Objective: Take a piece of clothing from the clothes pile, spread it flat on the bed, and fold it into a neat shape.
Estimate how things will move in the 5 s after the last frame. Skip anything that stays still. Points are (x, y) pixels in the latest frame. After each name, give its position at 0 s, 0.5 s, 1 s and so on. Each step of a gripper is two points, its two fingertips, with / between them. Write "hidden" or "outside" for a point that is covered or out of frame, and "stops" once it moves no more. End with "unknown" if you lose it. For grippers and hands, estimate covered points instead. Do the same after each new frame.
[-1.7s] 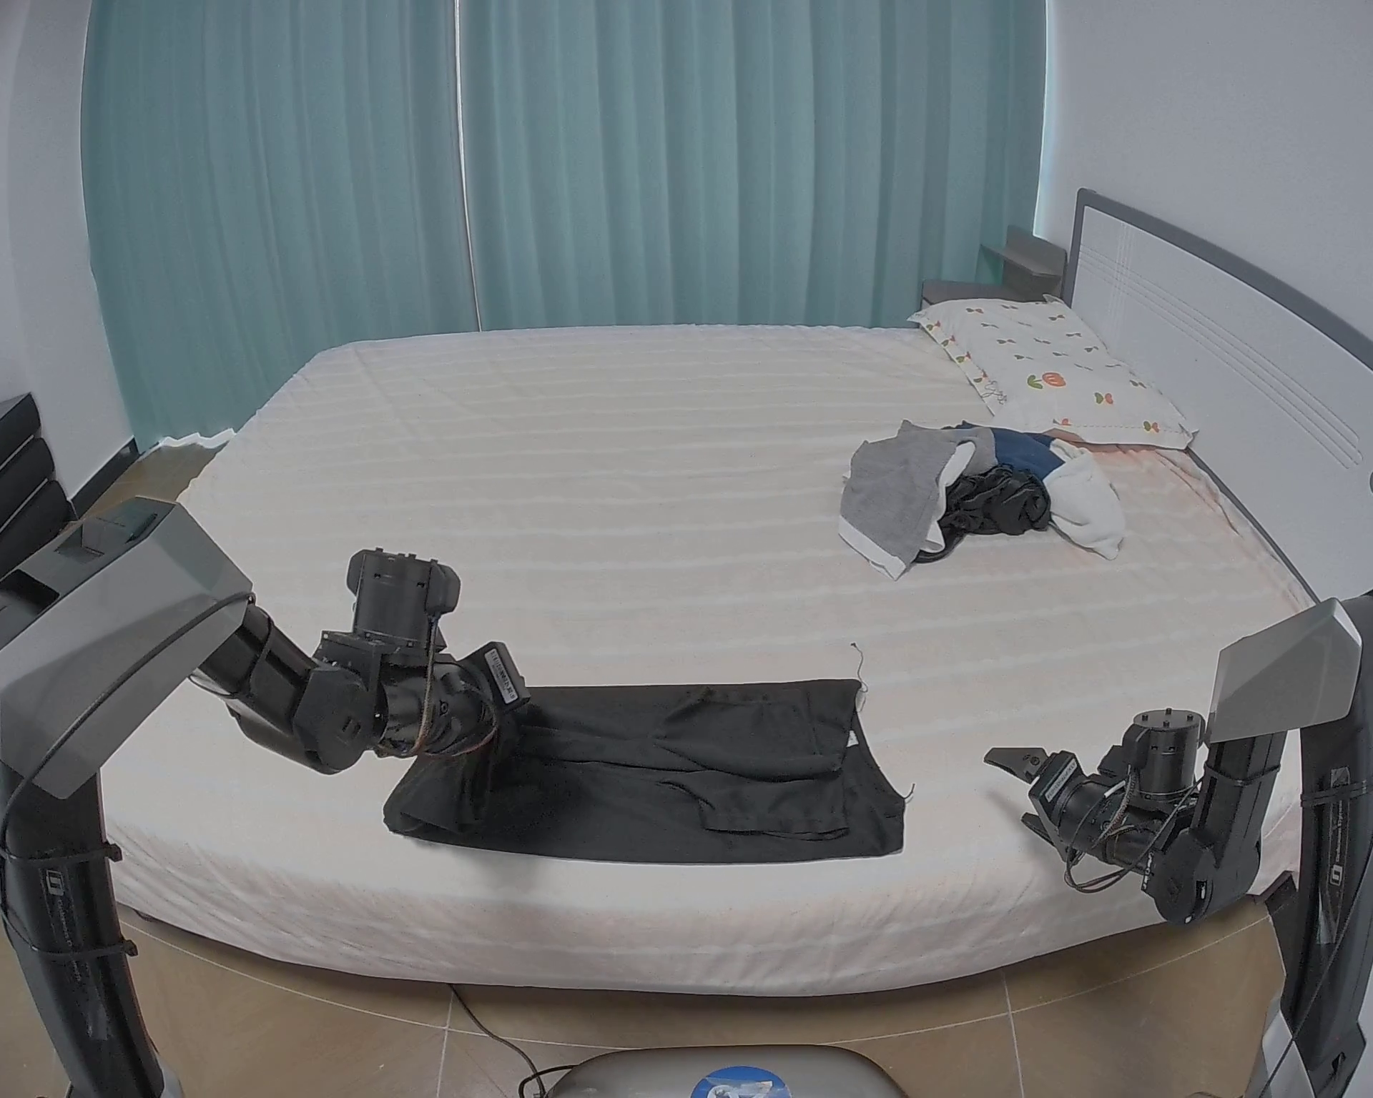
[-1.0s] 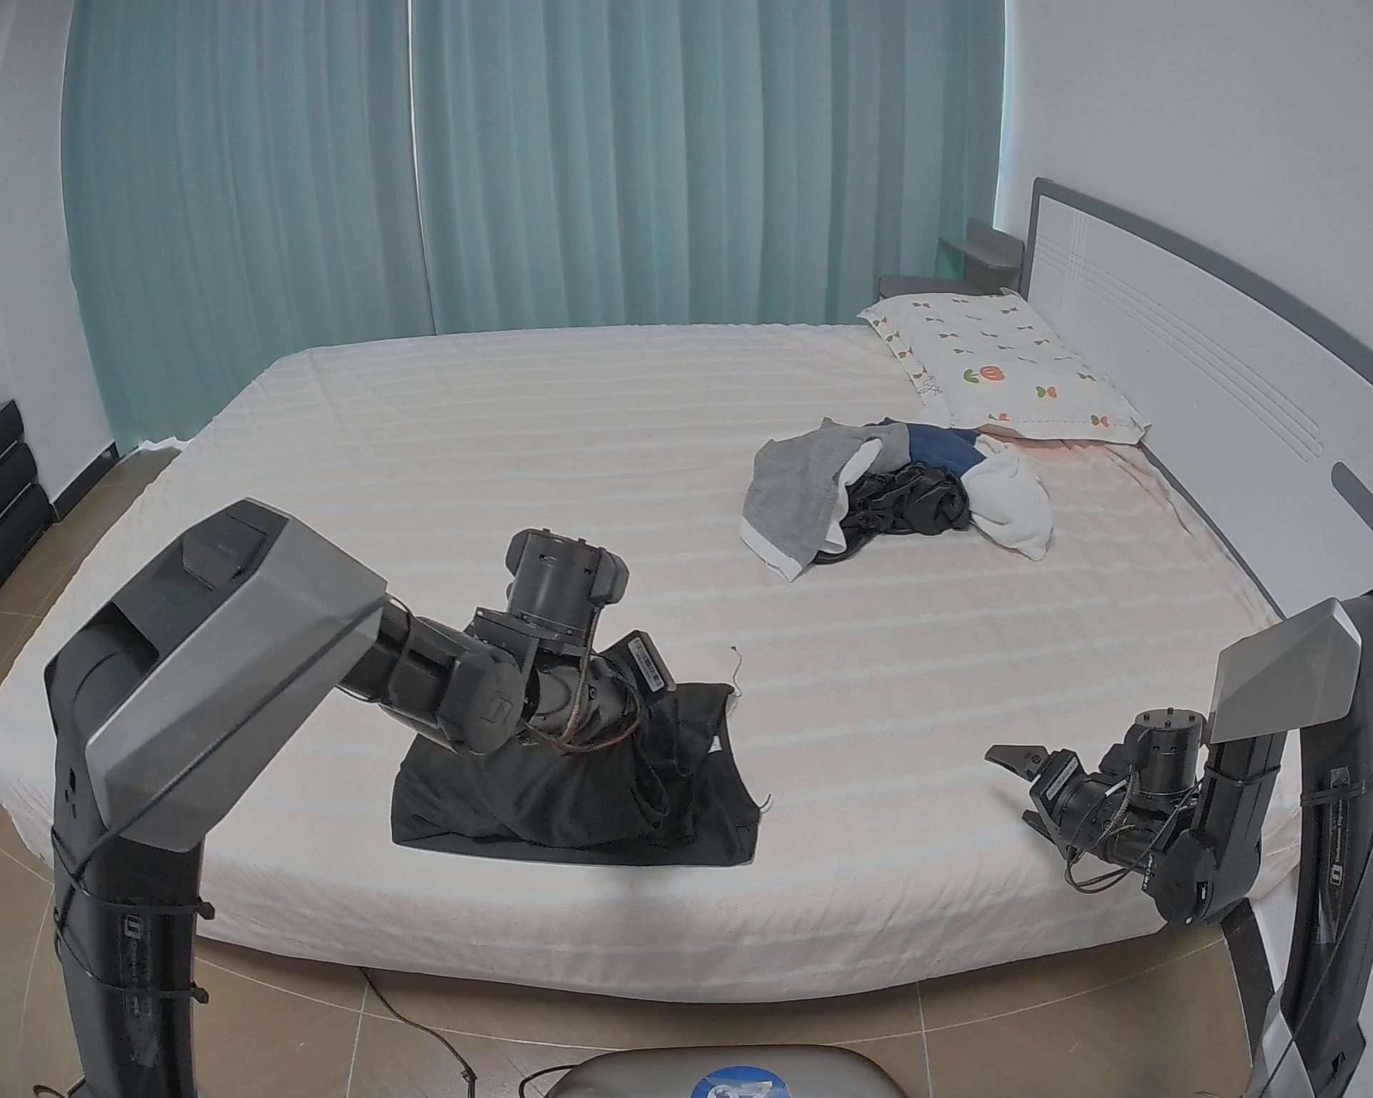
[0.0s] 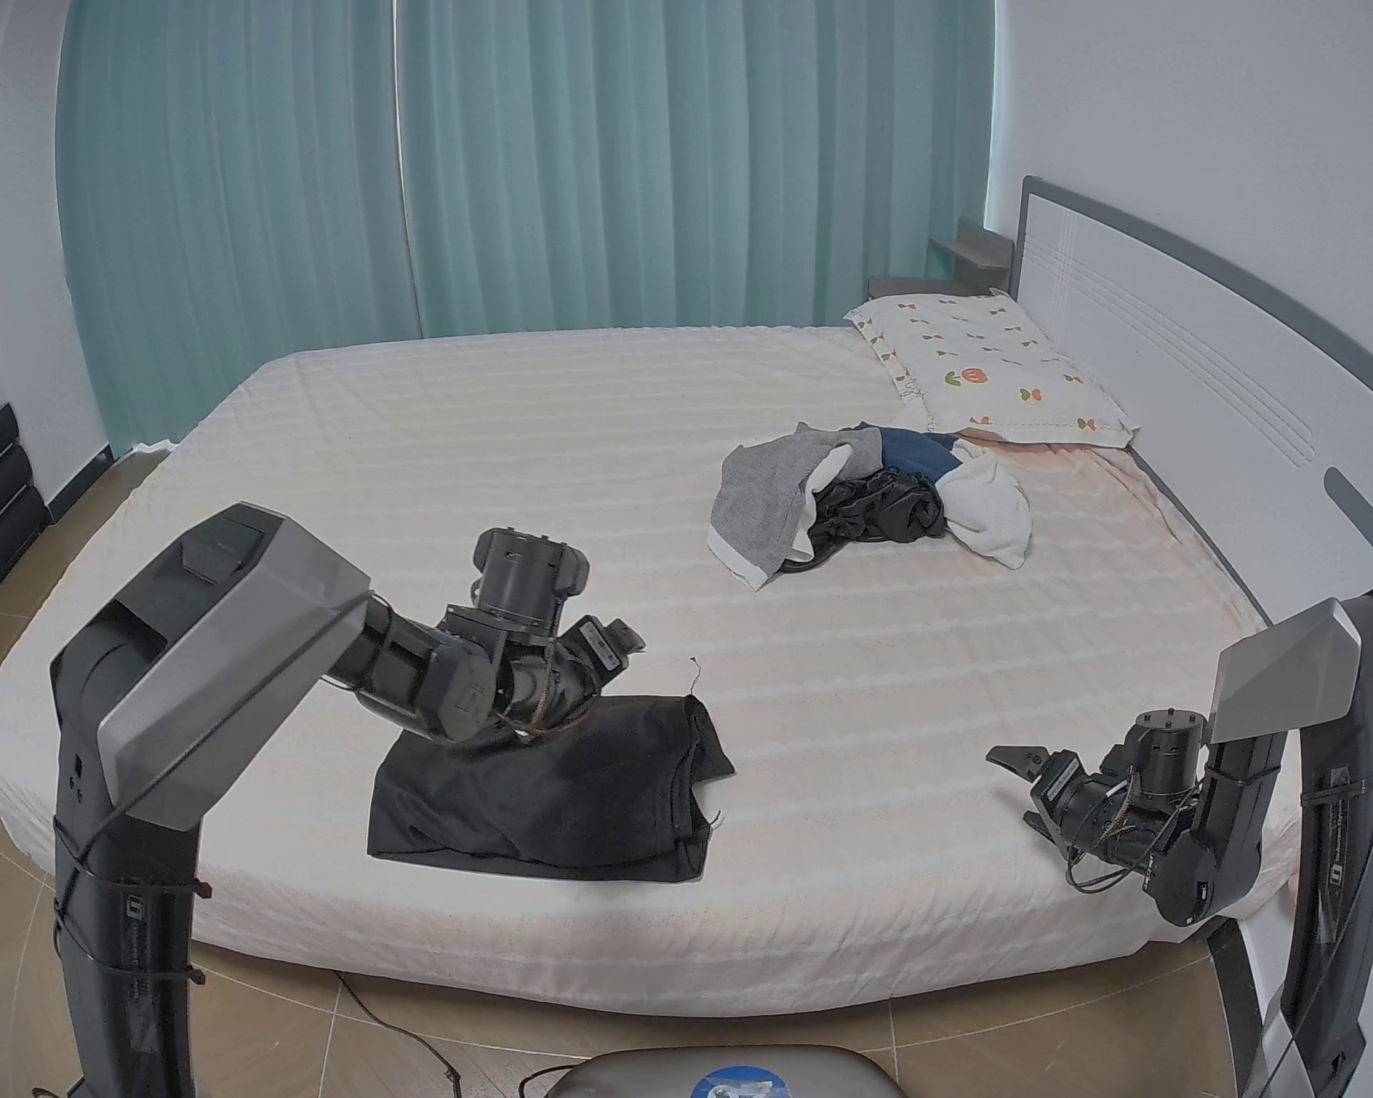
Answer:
black garment: (549, 789) (573, 788) (611, 787) (704, 788) (750, 793) (753, 798) (758, 805) (761, 825) (763, 844) stops
robot's left gripper: (556, 706)/(632, 644) (447, 711)/(495, 629) (402, 721)/(439, 636) (400, 731)/(436, 647) (401, 738)/(437, 654) stops
robot's right gripper: (995, 748)/(1029, 808) (995, 748)/(1029, 808) (934, 758)/(980, 809) (877, 786)/(941, 808) (851, 817)/(923, 815) (897, 831)/(901, 831) (916, 846)/(922, 846) (903, 791)/(969, 796) (871, 741)/(932, 771) (902, 753)/(906, 754) (922, 739)/(925, 741)

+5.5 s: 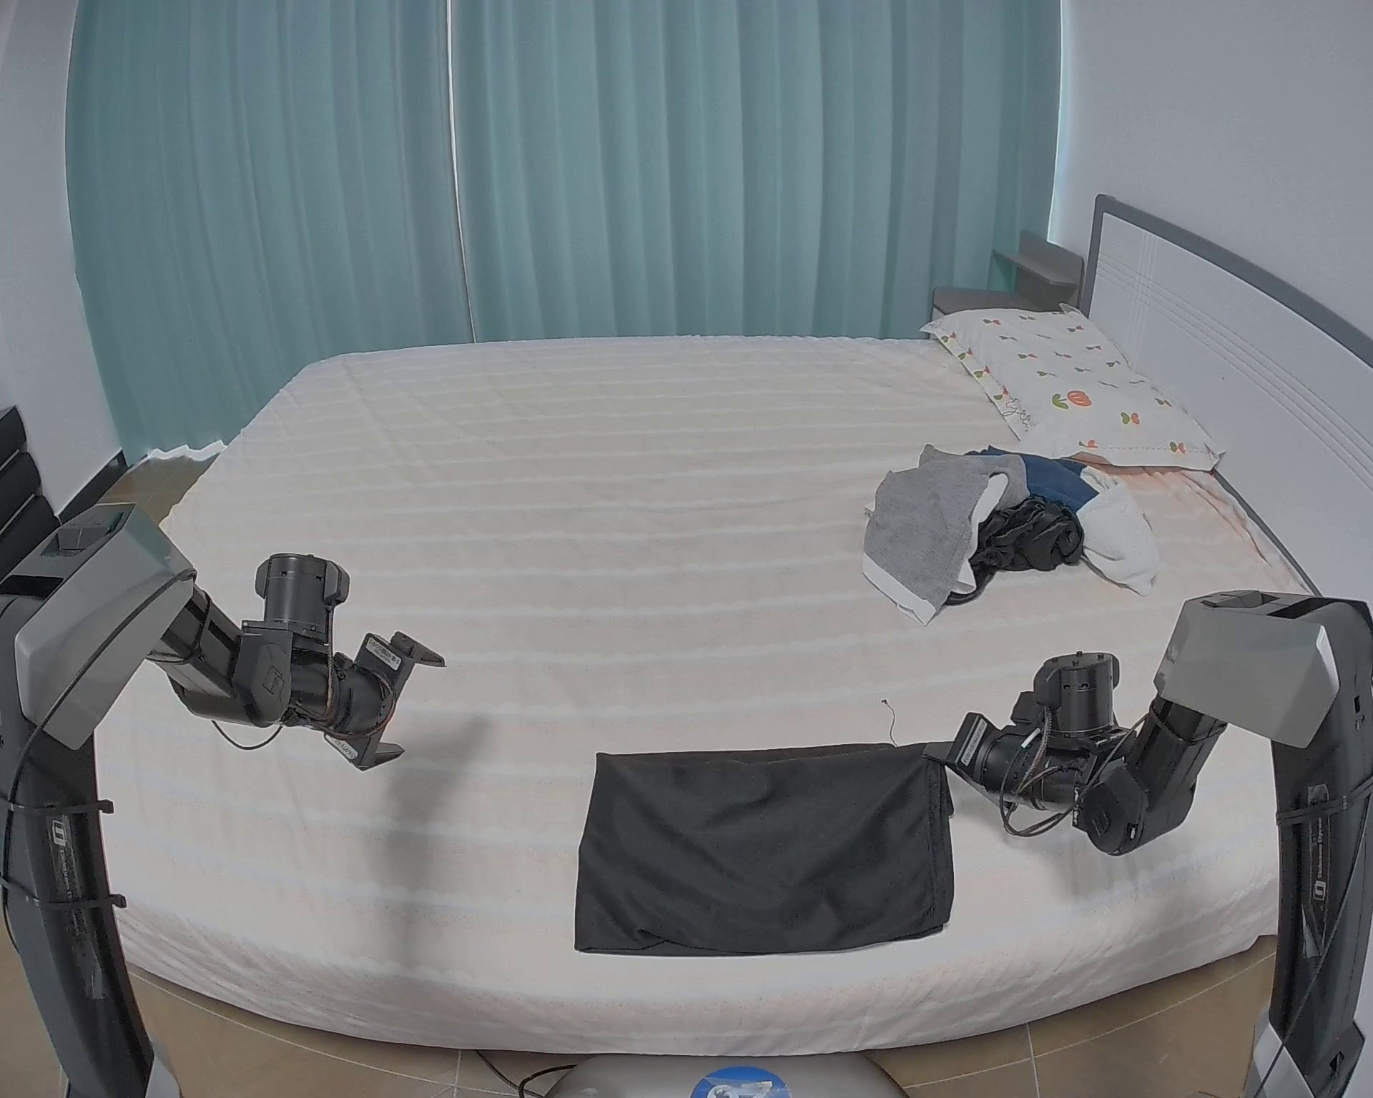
robot's right gripper: (931, 743)/(934, 745) (937, 747)/(941, 750) (917, 731)/(966, 767) (910, 802)/(971, 828) (896, 885)/(961, 896) (945, 915)/(949, 915) (963, 916)/(967, 916) (924, 821)/(986, 837) (905, 751)/(953, 780) (938, 749)/(942, 751) (948, 744)/(952, 747)

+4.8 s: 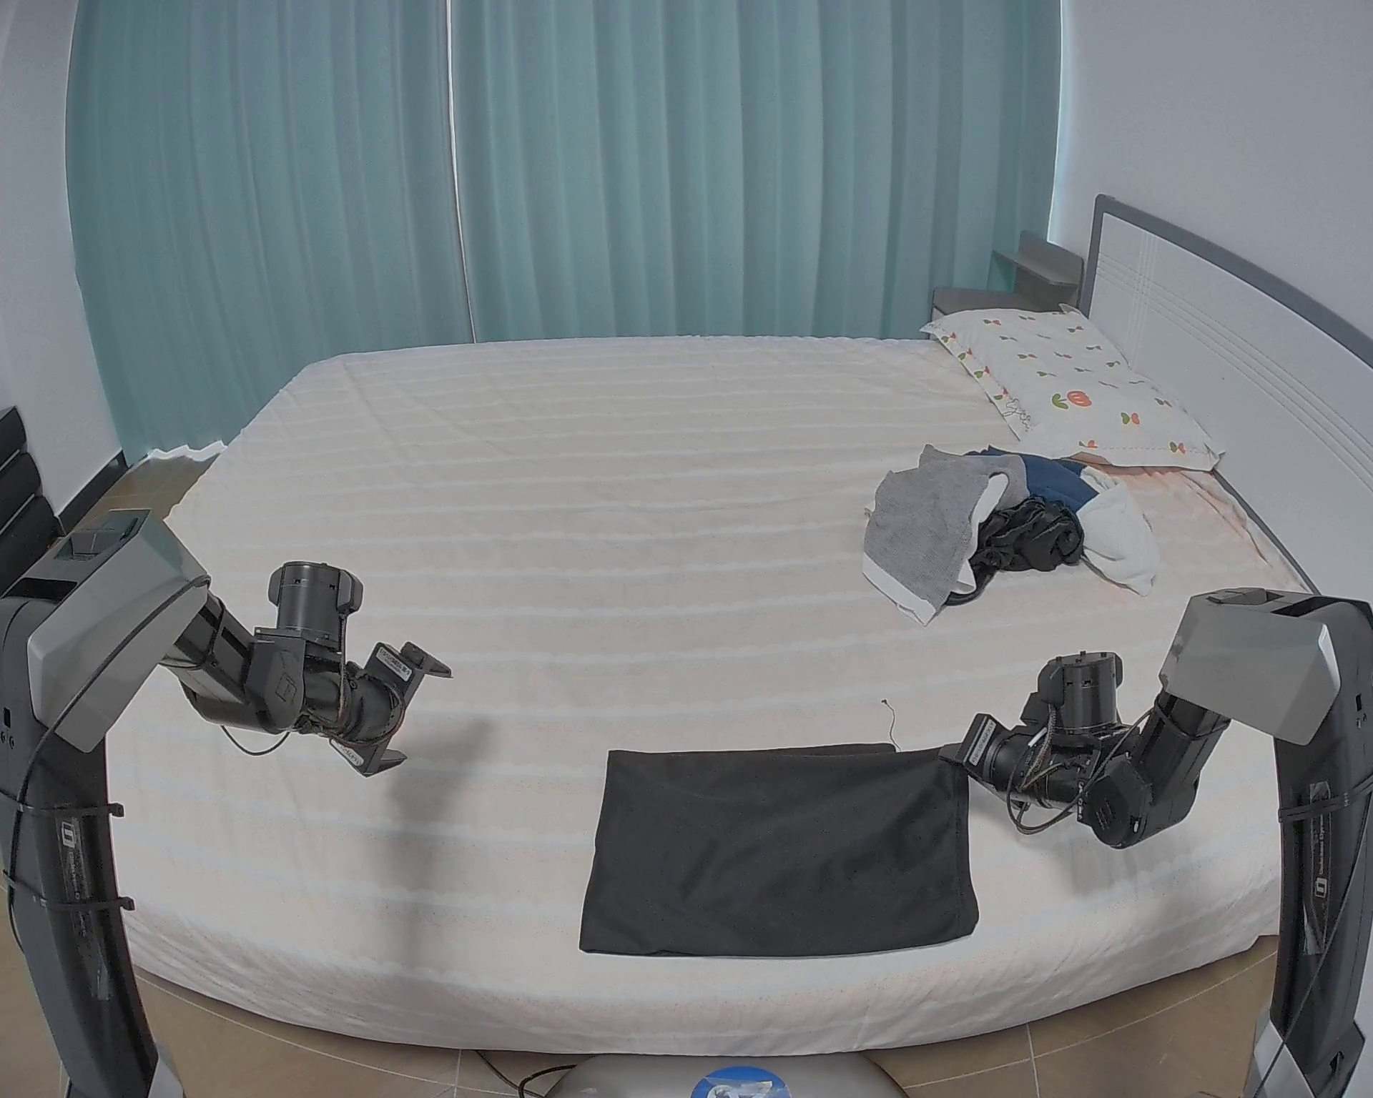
black garment: (779, 851) (779, 851) (779, 845) (775, 809) (727, 805) (680, 811) (665, 817) stops
robot's left gripper: (403, 753)/(446, 673) (403, 753)/(446, 673) (414, 760)/(458, 681) (438, 766)/(484, 686) (473, 766)/(525, 689) (487, 764)/(551, 702) (481, 791)/(553, 753) (481, 801)/(551, 761) (511, 787)/(515, 785) (505, 784)/(509, 781) (497, 779)/(501, 776)
robot's right gripper: (947, 744)/(950, 747) (932, 714)/(977, 758) (976, 712)/(1008, 781) (979, 733)/(1013, 796) (977, 745)/(1011, 805) stops

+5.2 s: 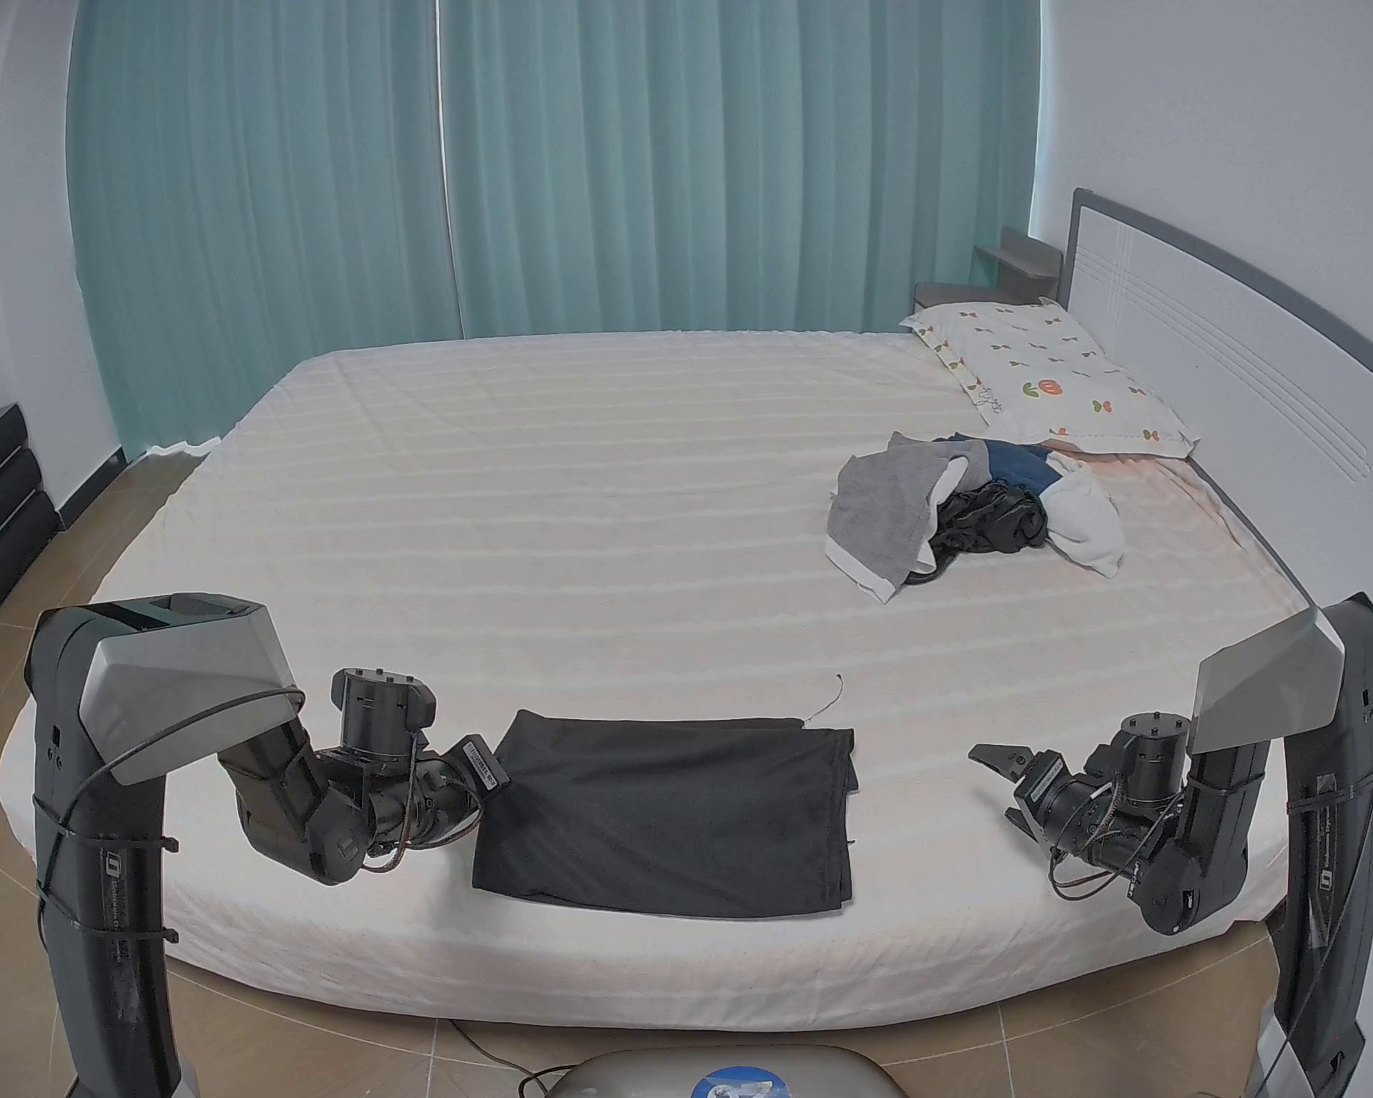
robot's left gripper: (496, 776)/(500, 773) (490, 772)/(494, 769) (487, 771)/(491, 768) (487, 771)/(491, 768) (483, 778)/(495, 768) (446, 786)/(506, 728) (391, 705)/(454, 643) (292, 621)/(366, 561) (155, 628)/(236, 588) (24, 764)/(100, 779) (63, 904)/(151, 943)
robot's right gripper: (977, 746)/(1011, 805) (977, 746)/(1011, 805) (977, 746)/(1011, 805) (977, 746)/(1011, 805) (977, 746)/(1011, 805) (978, 744)/(1012, 803) (1010, 686)/(1047, 744) (1125, 618)/(1171, 661) (1247, 740)/(1294, 735) (1298, 888)/(1363, 832) (1277, 935)/(1354, 874)

